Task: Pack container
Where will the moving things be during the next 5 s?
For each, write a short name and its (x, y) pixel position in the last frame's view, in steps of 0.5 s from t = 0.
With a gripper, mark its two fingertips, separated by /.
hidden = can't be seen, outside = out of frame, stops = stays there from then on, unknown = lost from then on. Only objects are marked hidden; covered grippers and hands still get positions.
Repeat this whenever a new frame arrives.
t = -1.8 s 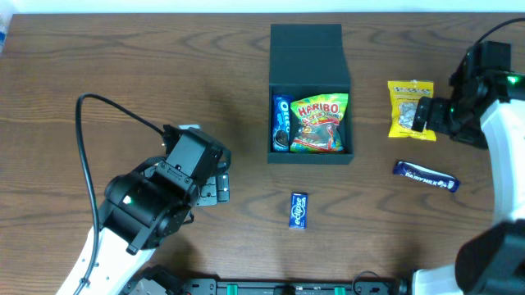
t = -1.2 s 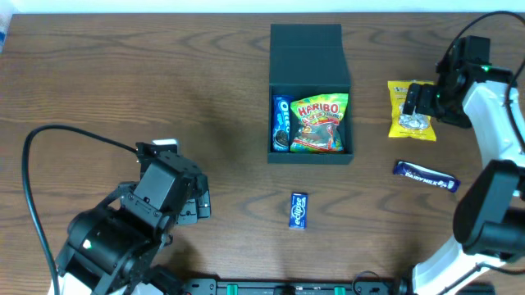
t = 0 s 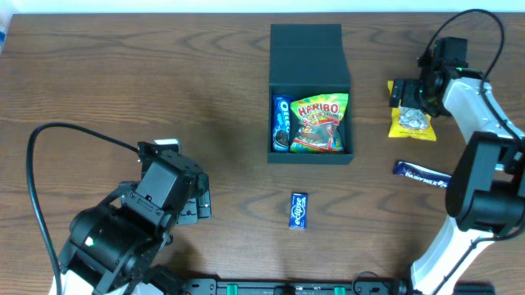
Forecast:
yellow candy bag: (411, 110) (411, 110) (411, 110) (412, 109) (413, 107) (422, 95) (387, 92) (329, 99) (297, 109) (295, 113) (294, 117)
right gripper: (394, 102)/(441, 111) (394, 104)/(440, 112) (392, 109)/(439, 116) (400, 110)/(426, 114) (404, 109)/(424, 112) (413, 98)/(433, 102) (380, 98)/(401, 102) (325, 107)/(345, 110) (290, 114)/(310, 117) (286, 116)/(305, 120) (284, 119)/(303, 123)

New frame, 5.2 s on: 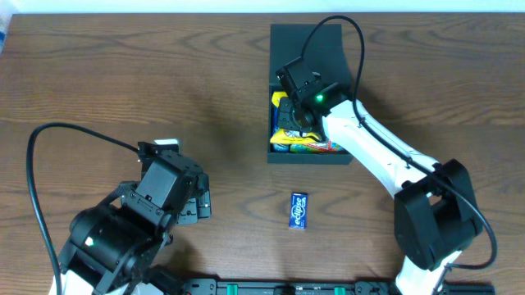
right gripper: (284, 120)/(303, 124) (281, 122)/(299, 125) (274, 123)/(310, 127) (274, 123)/(310, 127) (275, 123)/(310, 128) (275, 123)/(310, 128) (279, 119)/(315, 125) (276, 119)/(312, 123) (290, 122)/(327, 124) (332, 158)/(371, 157) (299, 198)/(338, 201)

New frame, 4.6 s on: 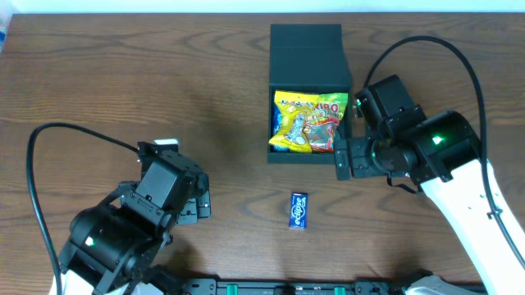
blue Eclipse mint pack: (299, 211) (299, 211) (299, 211) (299, 211) (299, 211) (299, 211) (301, 211) (302, 211) (303, 211) (298, 190) (307, 165)
right gripper: (341, 166)/(381, 165) (288, 206)/(327, 210) (285, 213)/(322, 219) (282, 215)/(317, 223) (282, 214)/(317, 221) (284, 211)/(317, 218) (291, 212)/(311, 215) (294, 212)/(311, 215) (294, 212)/(312, 215) (289, 193)/(308, 195) (303, 163)/(321, 164)

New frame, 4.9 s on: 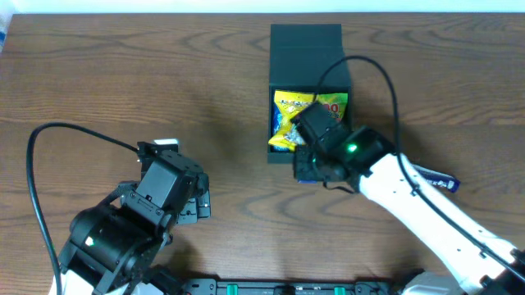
blue Eclipse mint pack: (307, 165) hidden (313, 134) (313, 134) (315, 136) (314, 136) hidden hidden (314, 136) stops
right gripper: (299, 169)/(317, 170) (318, 140)/(336, 142) (305, 137)/(323, 138) (304, 137)/(322, 138) (307, 138)/(324, 140) (298, 140)/(332, 142) (313, 143)/(348, 145) (351, 167)/(377, 181) (391, 173)/(407, 195) (413, 161)/(414, 184) (427, 154)/(419, 177)

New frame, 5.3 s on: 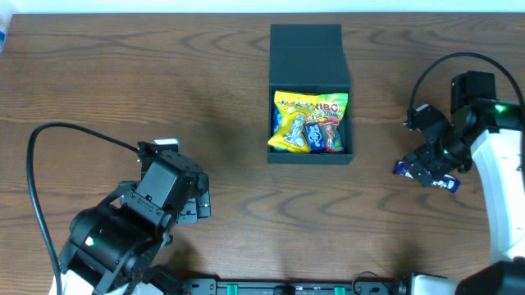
right gripper: (428, 154)/(419, 177) (430, 157)/(420, 181) (433, 163)/(422, 187) (436, 168)/(424, 193) (433, 168)/(421, 194) (431, 168)/(418, 194) (429, 166)/(416, 193) (429, 167)/(416, 193) (428, 167)/(415, 194) (427, 171)/(413, 197) (427, 175)/(418, 192)

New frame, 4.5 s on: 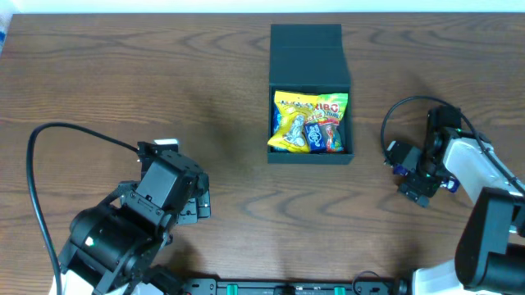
purple Dairy Milk chocolate bar: (427, 176) (426, 180) (425, 183) (427, 191) (413, 179) (395, 157) hidden hidden hidden hidden (310, 110)
right gripper: (427, 171)/(413, 197) (427, 175)/(418, 192) (427, 177)/(421, 189) (429, 184)/(423, 196) (415, 172)/(410, 185) (389, 147)/(386, 160) (358, 130)/(355, 143) (326, 113)/(324, 126) (318, 108)/(316, 120) (316, 105)/(314, 117) (314, 103)/(313, 116)

